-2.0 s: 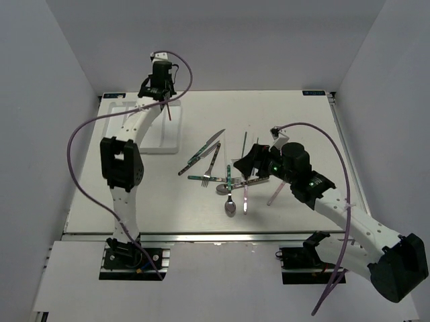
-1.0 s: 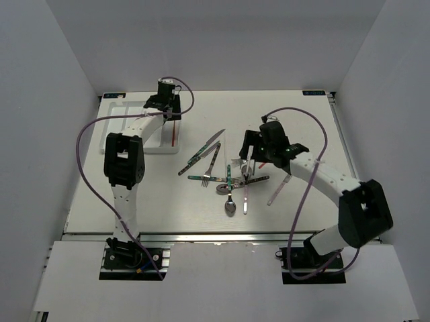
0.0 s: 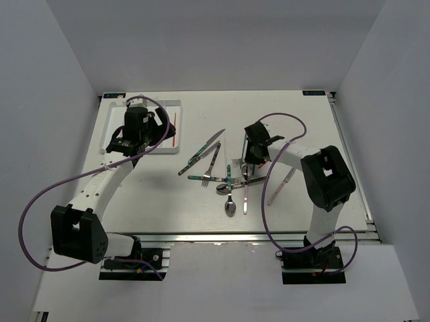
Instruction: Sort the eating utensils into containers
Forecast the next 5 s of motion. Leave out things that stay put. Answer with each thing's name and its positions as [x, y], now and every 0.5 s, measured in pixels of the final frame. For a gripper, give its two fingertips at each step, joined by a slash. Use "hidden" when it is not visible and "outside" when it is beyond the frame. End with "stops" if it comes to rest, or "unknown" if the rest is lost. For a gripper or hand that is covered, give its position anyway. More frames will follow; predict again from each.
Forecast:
white chopstick: [250, 154] [234, 148] [215, 138] [191, 121] [174, 120] [169, 127] stops
robot's left gripper: [154, 136]/[174, 128] [176, 129]/[192, 122] [211, 134]/[222, 130] [202, 107]/[202, 107] [162, 109]/[162, 109] [164, 117]/[169, 117] [153, 105]/[172, 102] [128, 116]/[151, 107] [134, 136]/[157, 130] [137, 138]/[160, 133] [171, 143]/[186, 138]
robot's right gripper: [248, 162]/[249, 162] [245, 150]/[245, 150] [217, 150]/[217, 150] [213, 152]/[226, 152] [237, 151]/[254, 152] [234, 158]/[252, 159] [221, 143]/[232, 144] [222, 154]/[226, 153] [225, 154]/[227, 154] [227, 154]/[227, 154] [218, 151]/[218, 151]

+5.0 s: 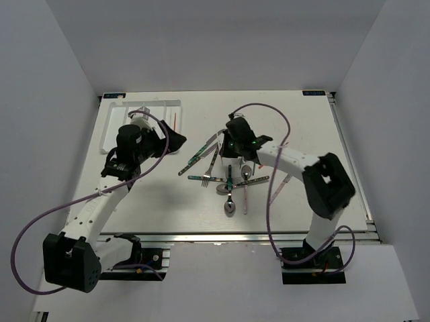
white chopstick: [220, 149] [199, 147] [192, 145] [169, 110] [170, 124] [171, 127] [171, 127] [171, 127] [171, 127] [171, 127] hidden
orange chopstick: [273, 155] [273, 155] [273, 155] [273, 155] [273, 155] [273, 155] [273, 155] [274, 153] [276, 148] [228, 142] [197, 141]
robot's left gripper: [169, 143]/[185, 138] [185, 137]/[194, 133] [191, 125]/[191, 125] [168, 89]/[168, 89] [168, 107]/[171, 107] [152, 107]/[172, 102] [134, 138]/[156, 132] [141, 153]/[163, 148] [150, 152]/[170, 148] [204, 143]/[217, 141] [208, 131]/[208, 131]
robot's right gripper: [220, 152]/[220, 152] [197, 150]/[197, 150] [196, 149]/[205, 148] [245, 143]/[260, 146] [249, 146]/[266, 148] [256, 145]/[275, 150] [268, 152]/[276, 155] [266, 160]/[270, 162] [276, 162]/[276, 162] [219, 157]/[219, 157] [207, 157]/[214, 155]

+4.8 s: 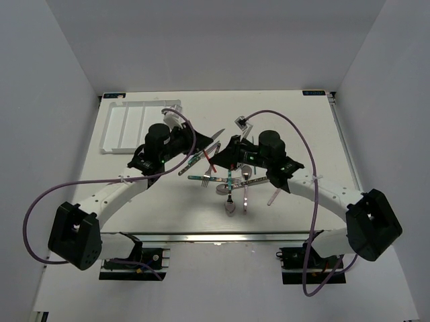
orange chopstick: [204, 152] [183, 119] [178, 125] [173, 130] stops
green chopstick: [254, 155] [254, 155] [254, 155] [254, 155] [254, 155] [254, 155] [257, 153] [261, 152] [271, 143] [230, 135] [211, 137]
robot's left gripper: [209, 139]/[211, 139] [182, 104]/[182, 104] [166, 113]/[167, 113] [157, 116]/[176, 114] [125, 119]/[148, 113] [138, 154]/[159, 149] [140, 153]/[161, 149] [141, 153]/[162, 149] [142, 153]/[164, 149] [197, 147]/[208, 143] [207, 134]/[211, 132]
robot's right gripper: [209, 159]/[209, 159] [230, 148]/[242, 150] [244, 150]/[262, 151] [241, 151]/[260, 153] [249, 147]/[256, 148] [252, 158]/[258, 159] [257, 162]/[257, 162] [265, 160]/[265, 160] [275, 150]/[275, 150] [230, 145]/[230, 145] [210, 149]/[210, 149]

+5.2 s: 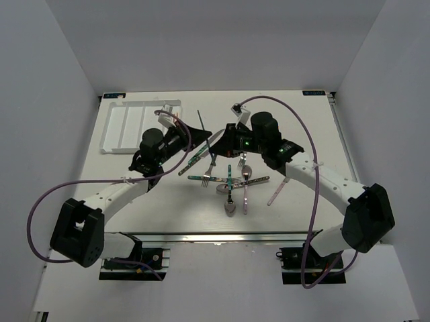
green chopstick: [206, 138] [179, 109] [167, 126] [172, 130] [172, 130] [172, 130] [172, 130] [172, 130] hidden hidden [172, 130]
green chopstick: [243, 149] [243, 149] [243, 149] [243, 149] [243, 149] [244, 149] [245, 147] [232, 143] [218, 152] [200, 147] [174, 131]
robot's left gripper: [210, 132]/[210, 132] [172, 96]/[172, 96] [165, 116]/[168, 116] [152, 113]/[172, 110] [129, 133]/[153, 128] [139, 149]/[161, 145] [141, 149]/[163, 145] [176, 136]/[191, 132] [206, 134]/[212, 131] [196, 102]/[196, 102] [165, 108]/[165, 108]
robot's right gripper: [209, 149]/[211, 149] [235, 146]/[253, 147] [239, 153]/[258, 152] [234, 139]/[253, 139] [239, 144]/[245, 143] [242, 147]/[247, 146] [245, 145]/[247, 145] [232, 141]/[232, 141] [211, 149]/[211, 149] [220, 146]/[232, 148] [241, 154]/[256, 156]

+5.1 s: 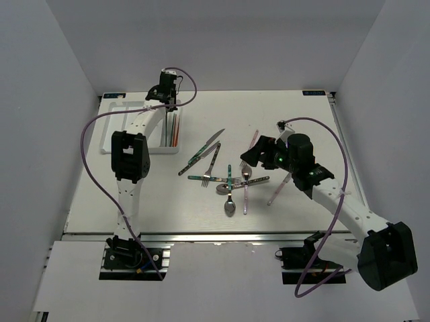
pink-handled fork: [249, 148] [249, 148] [249, 148] [249, 148] [246, 149] [227, 151] [215, 158] [202, 146] [171, 124] [153, 119] [150, 124]
robot's left gripper: [166, 107]/[166, 107] [158, 110]/[177, 110] [129, 107]/[154, 101] [141, 162]/[163, 159] [144, 159]/[166, 156] [187, 145]/[200, 140] [207, 139]/[215, 136] [212, 132]/[212, 132] [159, 87]/[159, 87] [150, 95]/[151, 95] [143, 101]/[157, 102]
robot's right gripper: [242, 155]/[256, 157] [243, 153]/[260, 155] [251, 146]/[269, 150] [249, 146]/[258, 148] [251, 143]/[251, 144] [224, 142]/[226, 142] [212, 155]/[213, 155] [204, 153]/[222, 151] [245, 149]/[265, 150] [245, 159]/[265, 159] [245, 161]/[264, 160]

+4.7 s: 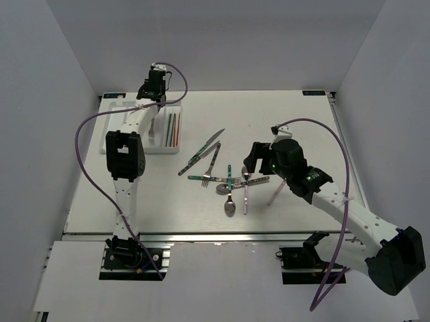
dark-handled fork: [212, 165] [212, 165] [212, 165] [212, 165] [212, 165] [212, 165] [212, 165] [212, 165] [213, 166] [173, 117] [152, 118]
robot's left gripper: [147, 100]/[155, 100] [133, 90]/[154, 89] [108, 131]/[132, 121] [134, 166]/[155, 159] [145, 164]/[166, 158] [201, 145]/[218, 146] [208, 154]/[219, 156] [214, 157]/[219, 158] [215, 157]/[217, 158] [171, 96]/[173, 96] [147, 108]/[149, 108]
robot's right gripper: [245, 161]/[264, 160] [243, 163]/[263, 163] [244, 169]/[258, 170] [224, 179]/[238, 177] [230, 172]/[245, 172] [252, 167]/[268, 168] [258, 174]/[274, 175] [258, 174]/[274, 175] [259, 173]/[275, 173] [261, 174]/[277, 174] [262, 178]/[277, 178]

